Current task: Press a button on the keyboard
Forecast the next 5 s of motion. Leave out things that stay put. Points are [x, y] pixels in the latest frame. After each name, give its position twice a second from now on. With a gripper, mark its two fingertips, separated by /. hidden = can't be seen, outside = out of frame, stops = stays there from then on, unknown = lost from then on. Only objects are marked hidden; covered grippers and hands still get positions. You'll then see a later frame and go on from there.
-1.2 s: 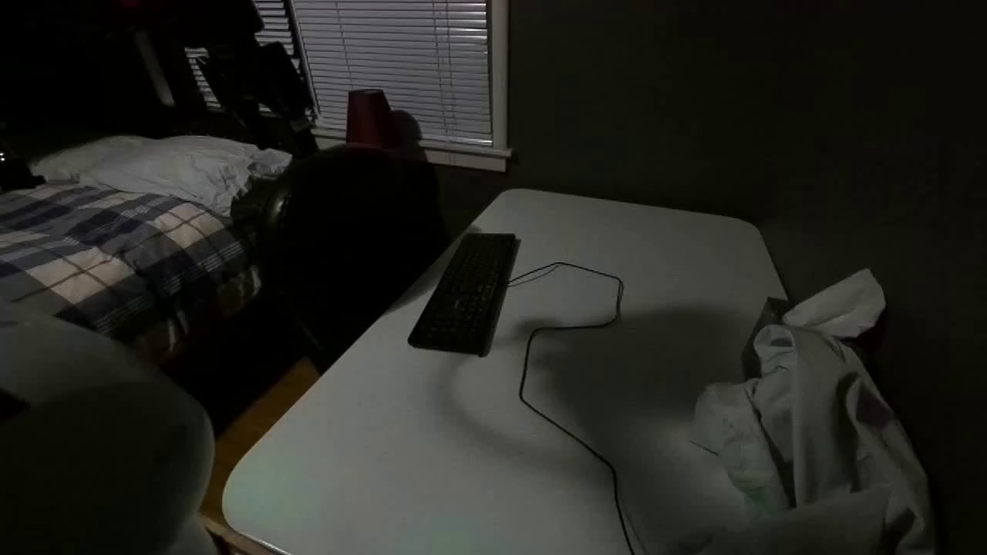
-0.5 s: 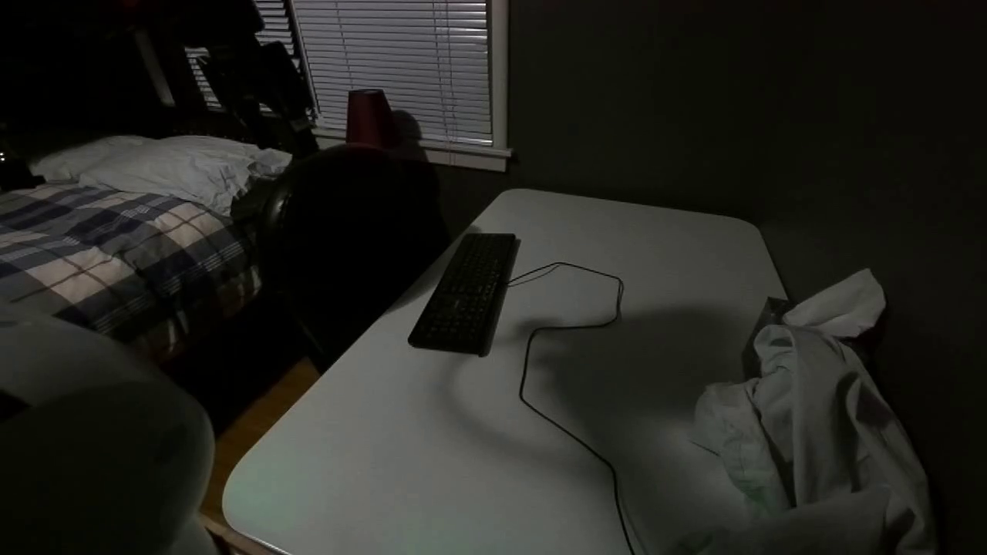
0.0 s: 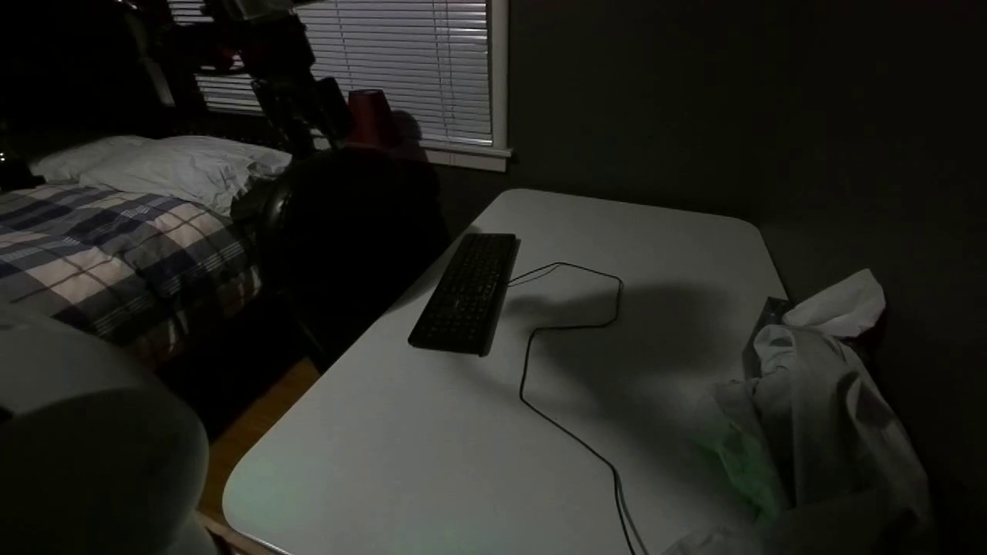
gripper: [352, 165]/[313, 159] [406, 180]/[366, 176] [443, 182]/[403, 179] [459, 190]/[421, 187] [460, 189]/[422, 186] [463, 204]/[432, 199] [467, 226]/[459, 224] [462, 234]/[462, 234] [463, 242]/[463, 242] [467, 247]/[467, 247] [468, 252]/[468, 252]

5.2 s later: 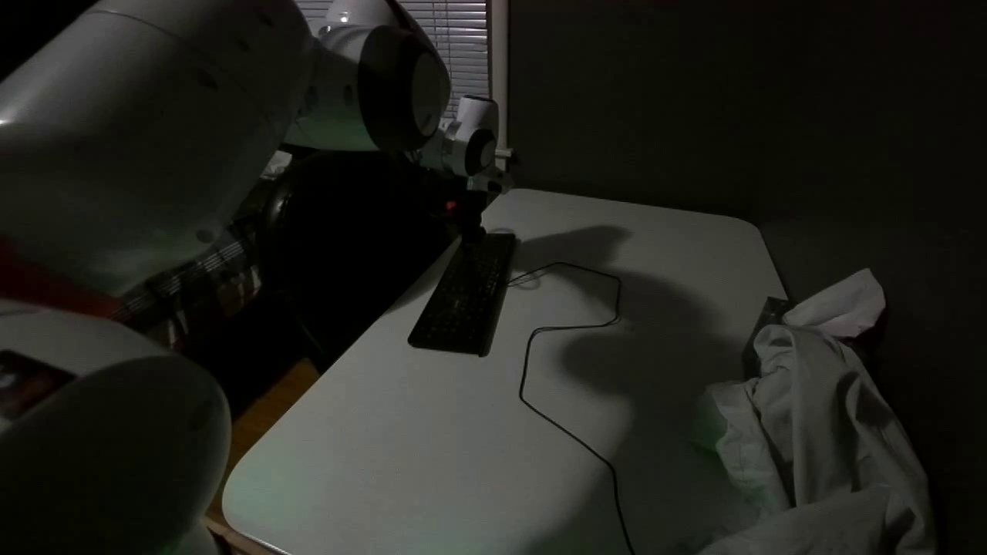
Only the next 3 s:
gripper: [468, 253]/[468, 253] [468, 255]/[468, 255] [469, 256]/[469, 256] [469, 256]/[469, 256] [470, 239]/[470, 239] [469, 218]/[463, 214] [489, 206]/[460, 199]

